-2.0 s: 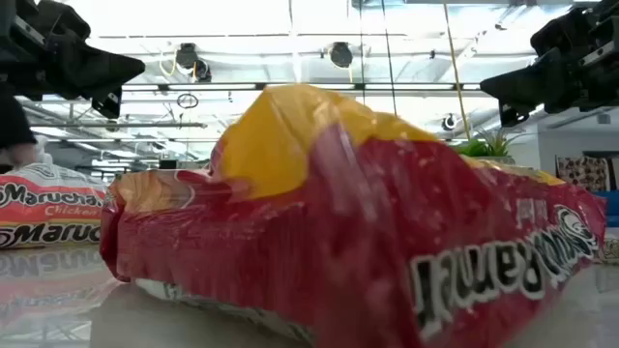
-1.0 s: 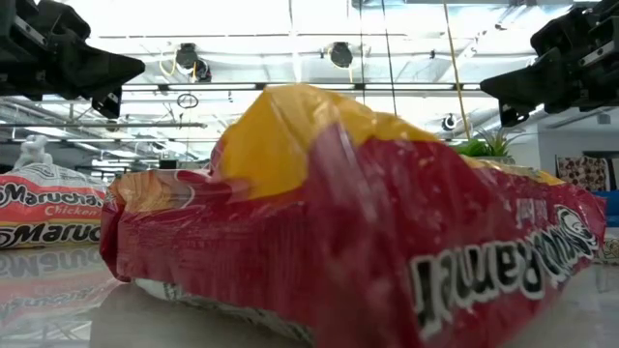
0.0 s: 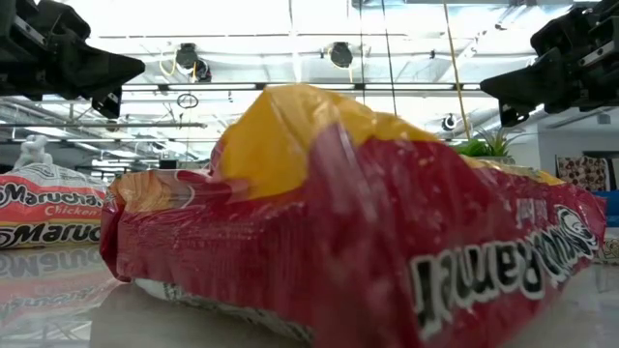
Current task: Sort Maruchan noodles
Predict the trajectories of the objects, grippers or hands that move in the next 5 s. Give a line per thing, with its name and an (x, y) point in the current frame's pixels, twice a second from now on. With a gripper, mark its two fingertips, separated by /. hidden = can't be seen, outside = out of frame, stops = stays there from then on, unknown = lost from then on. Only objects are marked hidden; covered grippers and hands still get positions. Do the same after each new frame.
robot's left gripper: (143, 67)/(142, 66) (143, 67)/(142, 66) (143, 67)/(142, 66) (143, 67)/(142, 66) (143, 67)/(142, 66) (143, 67)/(142, 65) (143, 67)/(142, 65) (143, 62)/(142, 59) (143, 61)/(142, 59) (142, 30)/(140, 27) (145, 63)/(144, 61)
robot's right gripper: (486, 96)/(486, 96) (486, 96)/(486, 96) (486, 96)/(486, 96) (486, 96)/(486, 96) (485, 91)/(485, 91) (484, 83)/(484, 83) (483, 75)/(483, 75) (483, 75)/(483, 75) (467, 26)/(467, 26) (417, 31)/(417, 31) (436, 80)/(434, 84)

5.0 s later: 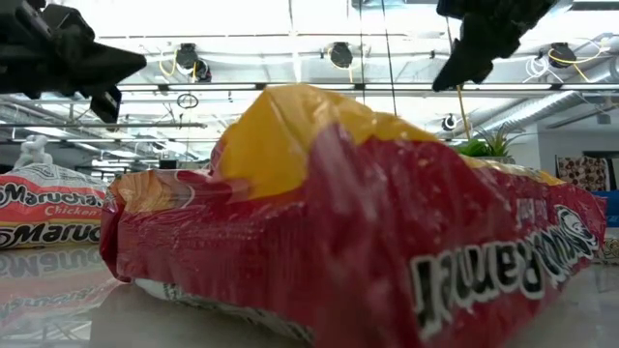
robot's left gripper: (145, 63)/(144, 61) (153, 80)/(152, 79) (149, 79)/(147, 78) (149, 80)/(147, 79) (149, 82)/(148, 81) (152, 83)/(150, 82) (152, 83)/(150, 83) (152, 82)/(151, 82) (157, 82)/(157, 82) (164, 88)/(163, 87) (205, 106)/(205, 106)
robot's right gripper: (436, 80)/(434, 84) (486, 112)/(481, 116) (537, 159)/(529, 159) (546, 199)/(534, 194) (540, 212)/(525, 203) (539, 223)/(521, 211) (522, 218)/(518, 215) (505, 220)/(505, 220) (469, 206)/(469, 206) (434, 182)/(434, 182) (420, 179)/(420, 179)

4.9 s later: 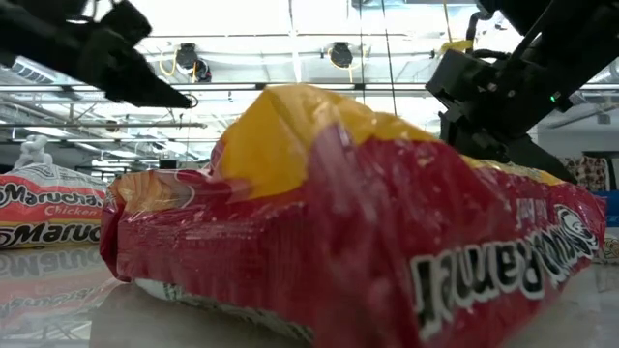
robot's left gripper: (194, 105)/(194, 105) (234, 117)/(234, 117) (264, 118)/(264, 119) (305, 126)/(302, 133) (343, 155)/(336, 181) (372, 176)/(366, 209) (370, 175)/(365, 207) (380, 176)/(373, 207) (383, 179)/(380, 197) (384, 138)/(385, 153) (357, 60)/(359, 66)
robot's right gripper: (424, 182)/(424, 182) (420, 178)/(420, 178) (424, 177)/(424, 177) (429, 176)/(429, 176) (429, 176)/(429, 176) (430, 176)/(430, 176) (428, 175)/(428, 175) (412, 158)/(412, 158) (412, 158)/(412, 158) (417, 52)/(411, 49) (435, 40)/(423, 33)

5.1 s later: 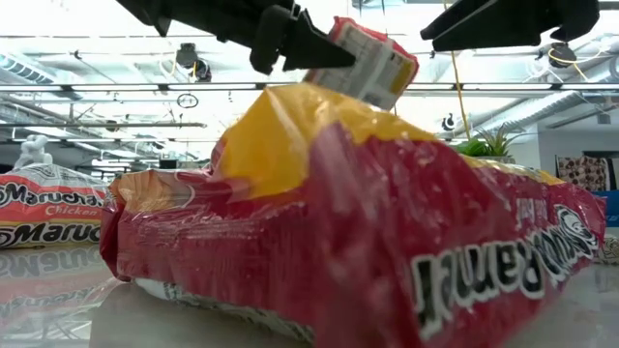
red ramen packet with white label: (360, 70) (355, 72) (353, 73) (352, 73) (341, 69) (330, 64) (321, 58) (316, 50) (303, 58) hidden hidden
robot's left gripper: (351, 56)/(353, 61) (348, 55)/(349, 59) (346, 58)/(347, 63) (344, 62)/(345, 67) (341, 61)/(345, 66) (302, 35)/(320, 46) (232, 18)/(253, 15) (206, 17)/(226, 11) (214, 52)/(233, 55) (215, 116)/(236, 113) (243, 146)/(264, 142)
robot's right gripper: (434, 40)/(423, 33) (383, 37)/(384, 30) (348, 62)/(348, 55) (354, 95)/(350, 89) (353, 93)/(351, 89) (351, 89)/(351, 85) (312, 60)/(319, 59) (315, 47)/(324, 48) (294, 62)/(302, 65) (301, 88)/(309, 90) (316, 114)/(324, 115)

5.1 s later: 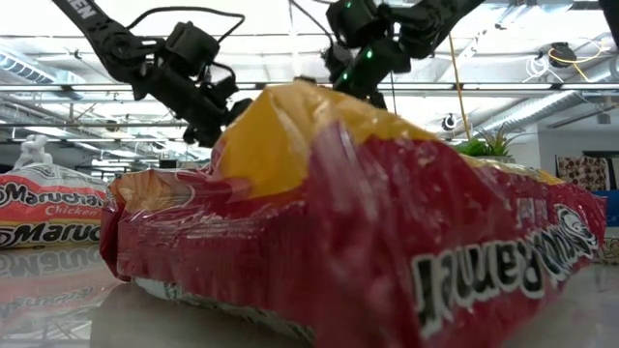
robot's left gripper: (241, 151)/(263, 146) (240, 169)/(261, 162) (255, 176)/(272, 164) (263, 174)/(276, 158) (269, 167)/(281, 150) (269, 166)/(281, 149) (271, 165)/(282, 147) (271, 164)/(282, 147) (262, 159)/(273, 141) (229, 135)/(234, 118) (229, 125)/(231, 107)
robot's right gripper: (318, 123)/(326, 124) (318, 142)/(326, 142) (326, 149)/(334, 149) (333, 153)/(341, 153) (335, 153)/(343, 152) (333, 153)/(347, 151) (330, 150)/(345, 149) (314, 147)/(329, 146) (303, 136)/(317, 133) (269, 105)/(280, 107) (250, 98)/(262, 104)

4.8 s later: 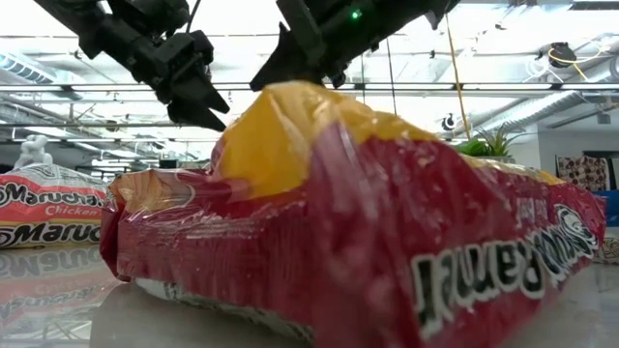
orange Maruchan chicken noodle packet: (50, 207) (50, 207) (50, 207) (50, 207) (50, 207) (53, 208) (66, 207) (112, 191) (166, 171) (219, 153) hidden
robot's left gripper: (226, 129)/(228, 111) (235, 117)/(237, 99) (242, 108)/(242, 92) (244, 104)/(244, 89) (242, 107)/(242, 92) (241, 108)/(242, 95) (241, 109)/(242, 97) (213, 101)/(207, 86) (203, 79)/(193, 59) (198, 70)/(187, 53) (210, 93)/(204, 98)
robot's right gripper: (256, 91)/(267, 97) (226, 125)/(237, 129) (159, 143)/(177, 153) (130, 192)/(152, 179) (169, 236)/(187, 214) (182, 256)/(194, 244) (173, 234)/(173, 233) (178, 208)/(178, 208) (213, 137)/(213, 137) (237, 119)/(237, 119) (268, 139)/(268, 139)

